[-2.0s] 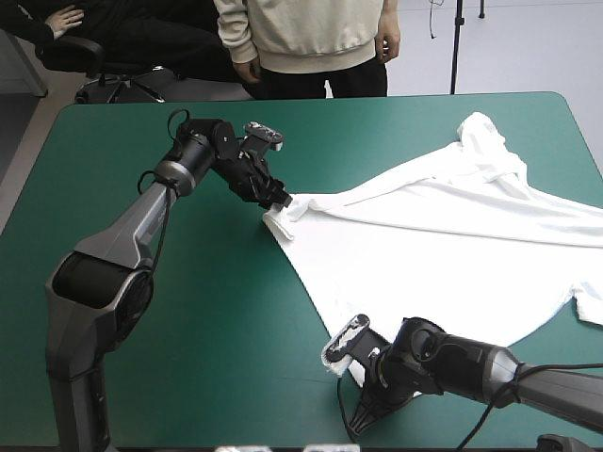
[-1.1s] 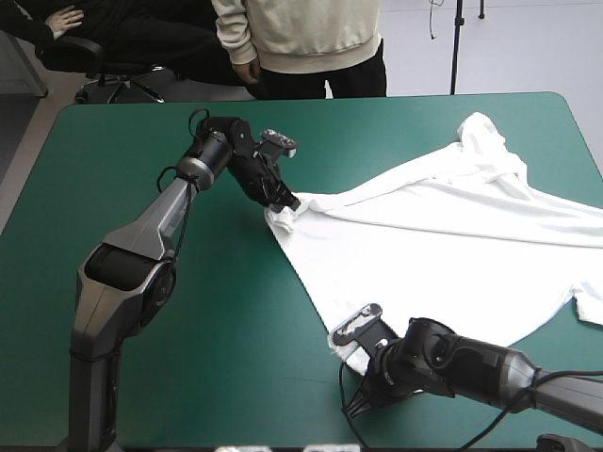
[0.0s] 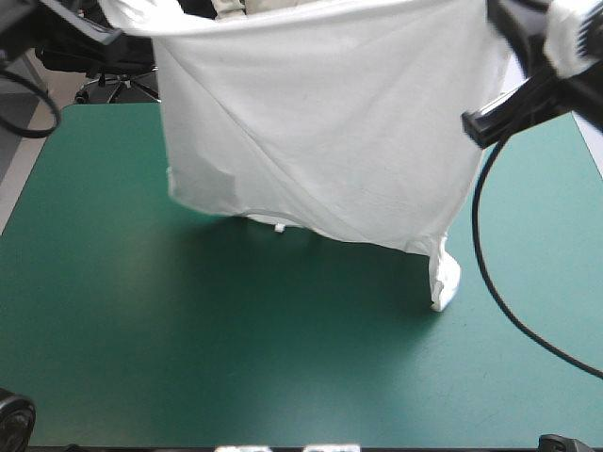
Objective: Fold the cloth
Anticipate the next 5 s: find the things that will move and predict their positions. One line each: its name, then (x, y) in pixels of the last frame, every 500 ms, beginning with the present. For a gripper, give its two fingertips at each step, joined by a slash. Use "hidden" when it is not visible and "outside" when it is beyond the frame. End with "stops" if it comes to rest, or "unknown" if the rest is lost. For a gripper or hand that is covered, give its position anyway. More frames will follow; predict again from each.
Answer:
white t-shirt: (325, 118) (253, 145) (306, 152) (316, 76) (318, 114) (327, 158) (335, 205) (335, 237) (337, 253) (338, 257) (340, 259)
left gripper: (108, 9)/(113, 6) outside outside outside (198, 94)/(202, 91) (204, 195)/(208, 192) (196, 275)/(200, 272) (197, 335)/(201, 332) (192, 365)/(202, 354) (190, 341)/(210, 322) (201, 264)/(226, 245)
right gripper: (493, 14)/(498, 8) outside outside outside (423, 80)/(427, 76) (440, 195)/(443, 191) (467, 292)/(470, 288) (464, 347)/(467, 344) (466, 373)/(464, 363) (472, 365)/(460, 344) (473, 320)/(457, 298)

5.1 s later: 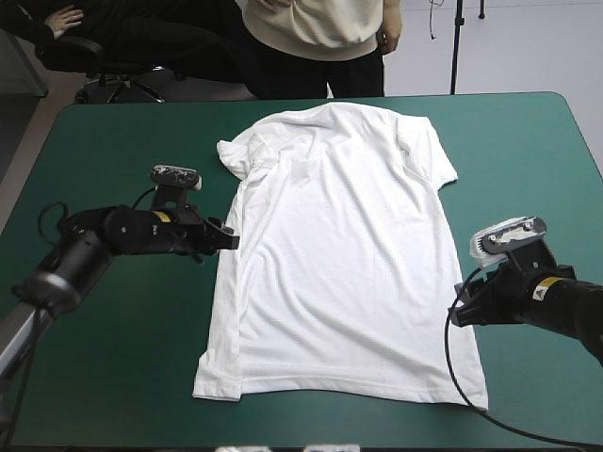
white t-shirt: (340, 260) (340, 260) (340, 260) (340, 260) (340, 260) (340, 259) (341, 254) (339, 222) (335, 182) (339, 220) (330, 85)
left gripper: (204, 249)/(229, 230) (233, 217)/(250, 197) (231, 218)/(237, 210) (231, 217)/(237, 211) (232, 217)/(236, 212) (230, 209)/(233, 206) (222, 188)/(226, 184) (179, 144)/(184, 140) (124, 106)/(130, 102) (139, 103)/(146, 99) (164, 10)/(169, 8)
right gripper: (473, 311)/(456, 288) (468, 293)/(451, 271) (462, 276)/(447, 256) (450, 252)/(438, 236) (438, 228)/(429, 216) (434, 210)/(429, 203) (438, 188)/(437, 184) (478, 151)/(476, 147) (532, 117)/(528, 112) (514, 112)/(511, 106) (490, 23)/(488, 19)

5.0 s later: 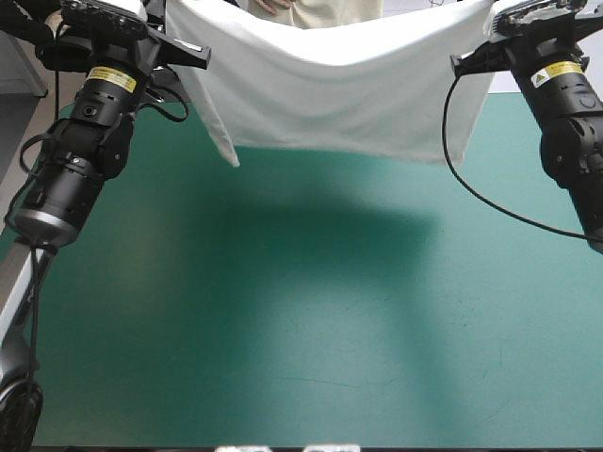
white t-shirt: (330, 85) (315, 128) (313, 181) (327, 224) (328, 252) (326, 276) stops
left gripper: (164, 9)/(170, 7) (159, 86)/(164, 83) (178, 171)/(182, 168) (191, 245)/(194, 242) (189, 290)/(193, 286) (183, 327)/(188, 323) (161, 274)/(181, 255) (152, 245)/(169, 225) (159, 239)/(168, 226) (164, 229)/(167, 225) (185, 220)/(189, 217)
right gripper: (490, 23)/(488, 18) (455, 94)/(453, 90) (450, 177)/(448, 174) (464, 270)/(462, 266) (467, 313)/(462, 305) (467, 343)/(458, 330) (479, 280)/(466, 258) (484, 264)/(471, 241) (484, 269)/(471, 247) (485, 273)/(472, 251) (486, 275)/(472, 253)

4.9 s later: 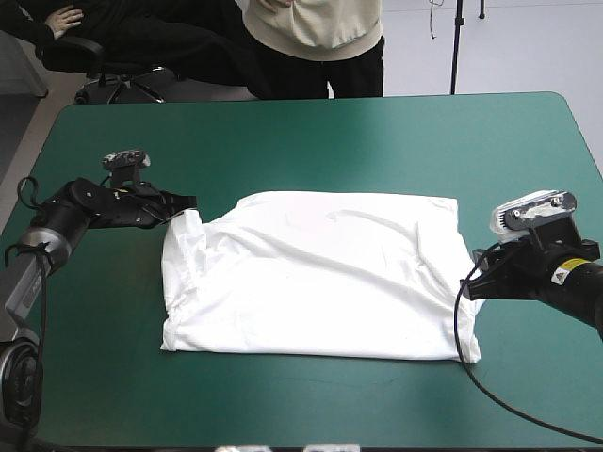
left gripper: (171, 216)/(174, 212) (233, 236)/(237, 232) (233, 226)/(249, 209) (209, 222)/(232, 199) (191, 225)/(215, 202) (189, 228)/(213, 204) (185, 231)/(207, 207) (183, 240)/(204, 217) (159, 284)/(180, 263) (165, 331)/(186, 306) (171, 341)/(187, 322)
right gripper: (486, 275)/(473, 252) (483, 276)/(470, 253) (505, 275)/(492, 254) (498, 281)/(488, 258) (481, 286)/(475, 268) (474, 286)/(471, 279) (460, 286)/(457, 281) (421, 299)/(418, 294) (434, 307)/(424, 291) (456, 326)/(442, 303) (460, 340)/(447, 315)

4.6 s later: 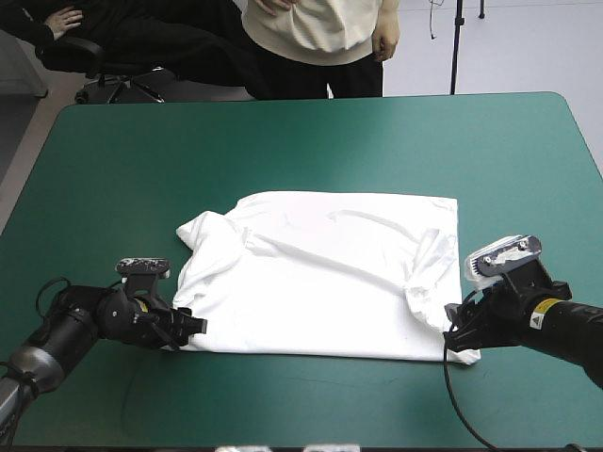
white t-shirt: (323, 278) (323, 278) (323, 278) (323, 278) (323, 278) (320, 294) (323, 279) (321, 263) (322, 258) stops
left gripper: (170, 343)/(190, 316) (172, 341)/(185, 324) (175, 339)/(180, 331) (175, 338)/(179, 334) (175, 339)/(179, 334) (164, 348)/(168, 343) (160, 286)/(164, 283) (185, 231)/(189, 227) (194, 224)/(202, 216) (203, 213)/(220, 196) (240, 220)/(257, 205)
right gripper: (461, 331)/(446, 308) (460, 344)/(447, 318) (460, 356)/(448, 328) (454, 356)/(445, 334) (452, 354)/(448, 346) (465, 362)/(462, 358) (471, 329)/(468, 325) (455, 254)/(453, 250) (456, 233)/(452, 222) (473, 231)/(466, 206) (484, 245)/(477, 220)

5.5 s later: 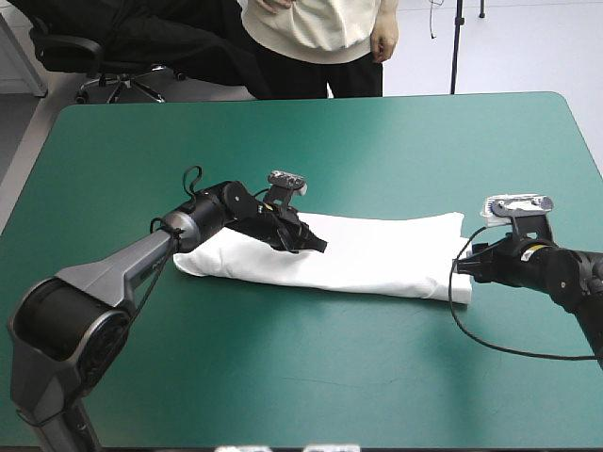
white t-shirt: (322, 253) (322, 253) (322, 254) (322, 253) (311, 248) (264, 242) (251, 247) stops
left gripper: (299, 249)/(304, 244) (303, 252)/(308, 249) (303, 252)/(308, 249) (301, 244)/(306, 240) (263, 200)/(269, 195) (148, 151)/(154, 146) (139, 166)/(146, 161) (139, 172)/(145, 166) (138, 179)/(144, 174) stops
right gripper: (478, 274)/(472, 248) (461, 273)/(457, 246) (447, 269)/(445, 247) (446, 257)/(445, 251) (409, 232)/(408, 227) (269, 208)/(267, 203) (204, 225)/(201, 220) (232, 234)/(224, 222) (289, 236)/(276, 215) (318, 268)/(313, 247) (310, 265)/(307, 244)

